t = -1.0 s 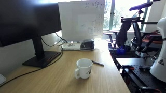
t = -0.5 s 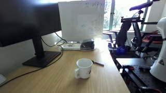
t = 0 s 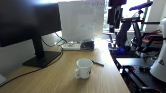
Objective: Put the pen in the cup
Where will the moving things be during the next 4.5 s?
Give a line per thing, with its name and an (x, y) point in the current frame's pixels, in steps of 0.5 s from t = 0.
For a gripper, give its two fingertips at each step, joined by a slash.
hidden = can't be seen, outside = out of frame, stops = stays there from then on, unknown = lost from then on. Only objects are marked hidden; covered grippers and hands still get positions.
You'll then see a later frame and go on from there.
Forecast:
black and grey marker pen: (98, 63) (98, 63) (98, 63) (97, 62) (96, 62) (96, 56) (98, 41) (93, 47) (87, 58) (85, 62)
gripper: (117, 29)/(112, 32) (106, 47)/(99, 51) (107, 56)/(100, 61) (106, 61)/(101, 65) (103, 65)/(102, 65) (101, 61)/(100, 62) (101, 45)/(100, 45) (99, 47)/(97, 46) (91, 56)/(89, 55) (91, 57)/(83, 56)

